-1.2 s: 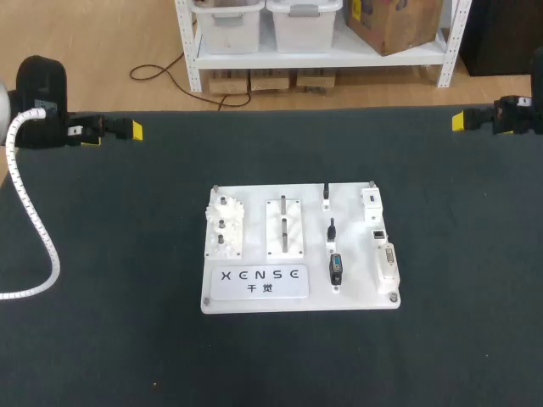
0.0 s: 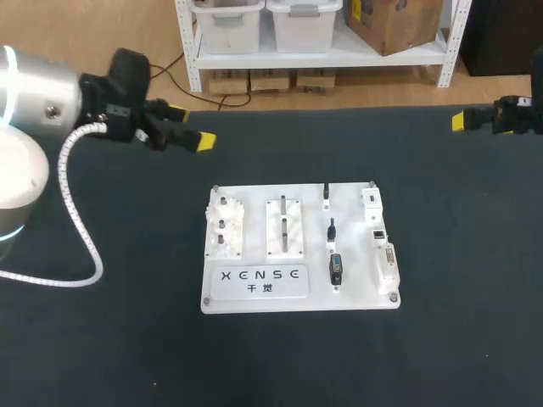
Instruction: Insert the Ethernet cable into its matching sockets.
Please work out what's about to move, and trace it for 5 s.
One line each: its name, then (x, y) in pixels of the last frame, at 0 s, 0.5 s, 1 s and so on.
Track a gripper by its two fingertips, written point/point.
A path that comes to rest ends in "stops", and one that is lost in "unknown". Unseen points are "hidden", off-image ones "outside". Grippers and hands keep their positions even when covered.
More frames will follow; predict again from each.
robot's left gripper: (186, 125)/(211, 147) (239, 149)/(242, 188) (249, 174)/(251, 212) (252, 195)/(255, 235) stops
robot's right gripper: (452, 134)/(489, 137) (452, 134)/(489, 137) (452, 134)/(489, 137) (452, 134)/(489, 137) (451, 135)/(489, 138) (379, 168)/(421, 169) (324, 216)/(374, 212) (312, 236)/(363, 229) (310, 238)/(359, 230) (326, 236)/(339, 234) (329, 231)/(335, 229)

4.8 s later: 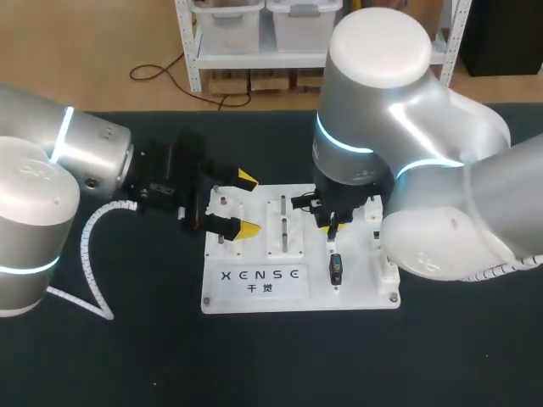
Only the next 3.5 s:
black Ethernet plug: (332, 231) (351, 216) (379, 218) (381, 222) (381, 224) stops
robot's right gripper: (327, 235)/(334, 234) (346, 221)/(353, 220) (374, 223)/(381, 222) (375, 227)/(382, 226) (376, 228)/(383, 228) (376, 228)/(383, 227) (375, 227)/(382, 226) (375, 232)/(381, 231)

